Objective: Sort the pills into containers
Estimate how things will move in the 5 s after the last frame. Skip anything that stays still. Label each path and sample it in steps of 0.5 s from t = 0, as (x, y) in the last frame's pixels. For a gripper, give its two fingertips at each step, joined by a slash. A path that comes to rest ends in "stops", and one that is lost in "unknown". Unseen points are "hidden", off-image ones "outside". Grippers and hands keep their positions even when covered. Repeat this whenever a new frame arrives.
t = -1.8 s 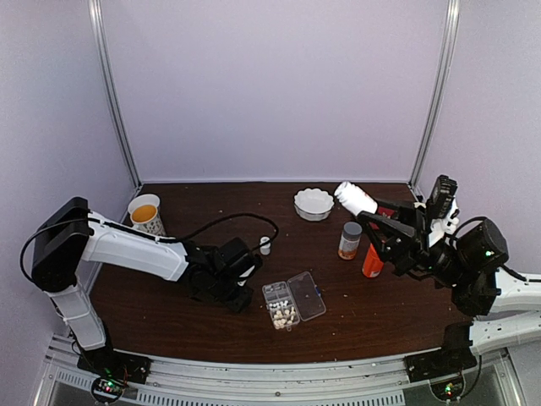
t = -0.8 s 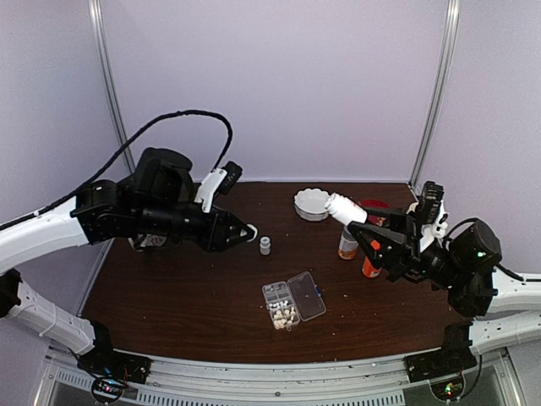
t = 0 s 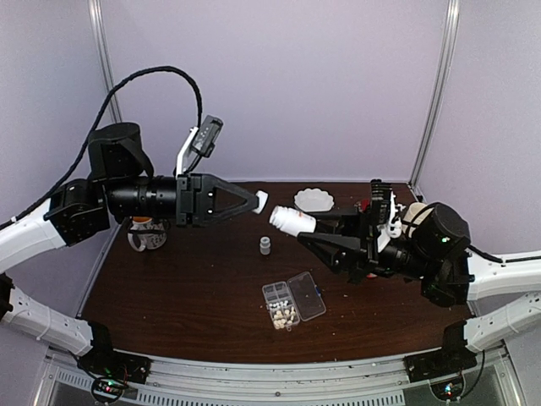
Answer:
white pill bottle with orange label: (292, 222) (285, 215) (282, 214) (279, 213) (280, 207) (283, 211) (280, 216) (279, 227) (291, 232) (289, 230) (278, 221)
white bottle cap: (260, 201) (261, 203) (260, 205) (260, 206) (261, 200) (264, 204) (262, 211) (261, 222) (274, 229) (273, 227) (260, 217)
robot's left gripper: (256, 200)/(257, 202) (258, 202)/(258, 203) (259, 201)/(257, 201) (257, 208)/(258, 206) (260, 201)/(259, 204) (266, 198)/(261, 215) (263, 203)/(259, 222) (263, 196)/(256, 225) (247, 169)/(250, 222) (252, 193)/(252, 216) (259, 214)/(258, 225)
robot's right gripper: (300, 235)/(303, 218) (291, 229)/(294, 212) (287, 222)/(291, 205) (279, 230)/(287, 210) (280, 225)/(287, 207) (289, 224)/(289, 212) (286, 226)/(285, 219) (282, 231)/(283, 225) (303, 241)/(305, 227) (294, 243)/(298, 224) (282, 234)/(287, 213)

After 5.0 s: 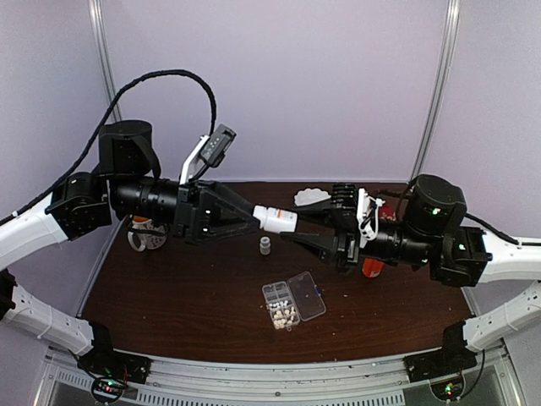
robot's left gripper: (260, 214)/(258, 225) (260, 217)/(259, 224) (261, 218)/(261, 224) (259, 215)/(260, 224) (258, 217)/(259, 223) (255, 214)/(256, 221) (256, 215)/(257, 223) (257, 218)/(258, 224) (255, 214)/(255, 222) (261, 219)/(262, 239) (260, 218)/(261, 239)
robot's right gripper: (282, 234)/(286, 214) (280, 234)/(285, 214) (279, 235)/(284, 215) (280, 231)/(285, 212) (280, 233)/(285, 214) (280, 235)/(285, 217) (280, 235)/(285, 216) (280, 236)/(285, 217) (278, 237)/(282, 221) stops

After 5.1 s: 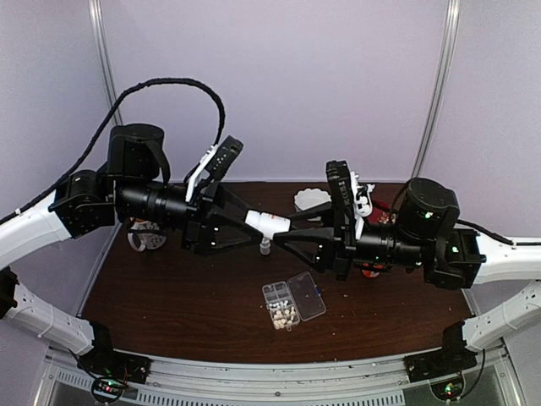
white pill bottle with orange label: (270, 225) (266, 222) (239, 239) (218, 253) (214, 254) stops
white bottle cap: (253, 220) (249, 219) hidden hidden hidden (210, 247) stops
small white pill bottle: (265, 247) (265, 247) (265, 247) (265, 247) (265, 247) (265, 247) (265, 247) (265, 247) (265, 247) (264, 246) (273, 219)
small white bottle cap: (265, 240) (265, 240) (265, 240) (265, 240) (265, 240) (265, 240) (265, 240) (265, 240) (265, 240) hidden (270, 209)
robot's left gripper: (261, 218)/(261, 238) (259, 222)/(260, 232) (223, 233)/(232, 237) (208, 250)/(217, 254) (199, 242)/(222, 252) (221, 227)/(244, 236) (248, 225)/(270, 233) (259, 235)/(275, 241) (257, 236)/(272, 242) (260, 241)/(268, 244) (267, 217)/(275, 219)
robot's right gripper: (275, 238)/(279, 223) (271, 242)/(277, 220) (280, 232)/(296, 205) (286, 235)/(312, 221) (291, 236)/(315, 224) (298, 231)/(332, 219) (316, 227)/(350, 218) (328, 226)/(362, 216) (331, 227)/(364, 218) stops

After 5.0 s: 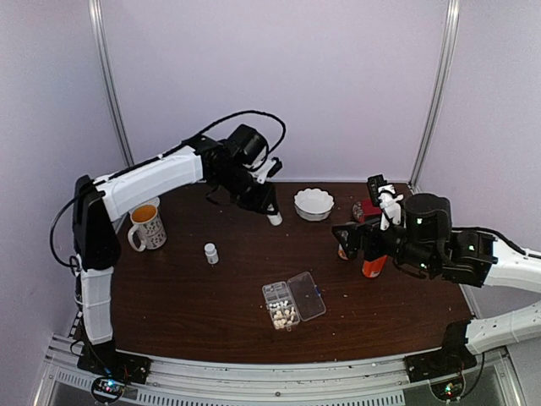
small white pill bottle: (274, 217) (300, 196) (307, 196) (308, 200) (308, 199) (307, 199) (310, 199) (310, 199) (308, 201) (307, 206) (306, 212)
small white bottle cap: (270, 209) (292, 189) (298, 189) (298, 192) (297, 191) (296, 190) (297, 190) (298, 190) (296, 193) (294, 199) (293, 205)
robot's left gripper: (268, 212)/(276, 213) (287, 179)/(292, 178) (299, 185)/(302, 183) (297, 192)/(299, 190) (295, 192)/(298, 190) (295, 191)/(297, 188) (293, 191)/(299, 186) (292, 191)/(296, 186) (292, 192)/(295, 190) (291, 195)/(294, 193) (286, 208)/(292, 202)
robot's right gripper: (334, 229)/(365, 219) (333, 231)/(349, 211) (325, 225)/(341, 196) (313, 217)/(326, 189) (303, 213)/(316, 189) (304, 209)/(316, 189) (308, 207)/(316, 194) (311, 208)/(319, 196) (308, 211)/(315, 199) (308, 214)/(315, 200) (306, 223)/(313, 208)

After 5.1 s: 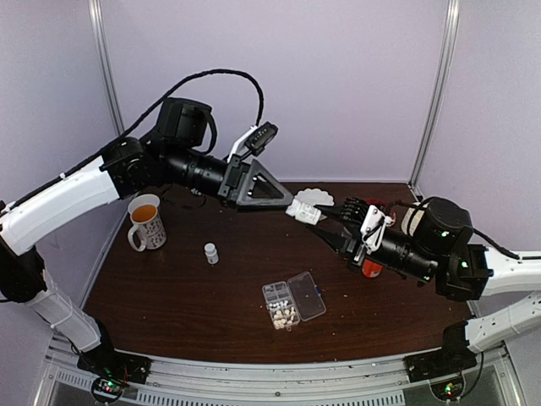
small white pill bottle: (306, 213) (308, 220) (285, 241) (274, 243) (272, 242) (270, 242) (270, 242) (280, 231) (290, 223) (296, 218) (288, 226)
small white bottle cap: (292, 207) (294, 214) (271, 237) (259, 239) (256, 239) (255, 239) (255, 239) (265, 227) (274, 217) (280, 212) (272, 220)
robot's left gripper: (285, 206)/(291, 201) (255, 196)/(247, 238) (260, 212)/(249, 256) (259, 219)/(250, 255) (258, 226)/(251, 252) (258, 229)/(252, 250) (257, 231)/(252, 247) (264, 223)/(260, 239) (273, 213)/(273, 221) (280, 211)/(283, 208) (243, 161)/(250, 186)
robot's right gripper: (308, 225)/(315, 210) (316, 227)/(320, 214) (287, 253)/(289, 241) (281, 251)/(282, 239) (276, 249)/(278, 238) (275, 250)/(277, 239) (275, 250)/(277, 239) (283, 243)/(285, 229) (293, 232)/(297, 215) (300, 228)/(307, 211) (309, 236)/(316, 220)

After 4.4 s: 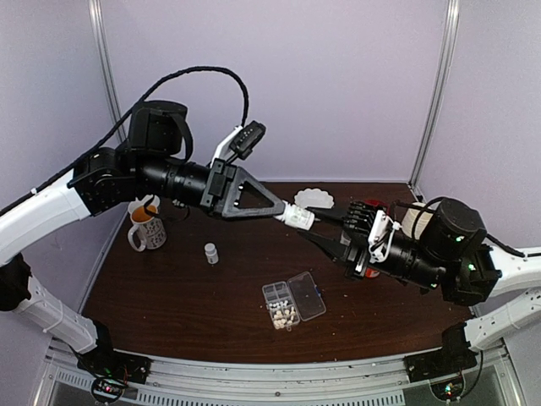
small white pill bottle: (298, 217) (289, 225) (281, 233) (268, 240) (259, 244) (256, 244) (264, 221) (277, 210) (287, 209) (293, 234) (295, 267)
small white bottle cap: (281, 211) (273, 219) (265, 227) (252, 234) (243, 239) (240, 240) (248, 217) (245, 194) (234, 178) (227, 191) (221, 210)
robot's left gripper: (280, 211)/(283, 209) (249, 168)/(257, 185) (234, 180)/(235, 240) (242, 211)/(233, 258) (248, 225)/(241, 257) (243, 234)/(240, 249) (249, 212)/(247, 227) (260, 196)/(261, 199) (237, 178)/(237, 175) (220, 190)/(225, 193) (216, 213)/(222, 217)
robot's right gripper: (300, 229)/(307, 211) (306, 237)/(313, 221) (287, 245)/(292, 231) (270, 249)/(274, 236) (265, 251)/(269, 239) (261, 254)/(265, 241) (269, 234)/(274, 216) (281, 213)/(289, 195) (291, 219)/(299, 204) (300, 249)/(309, 235) (298, 280)/(305, 269)

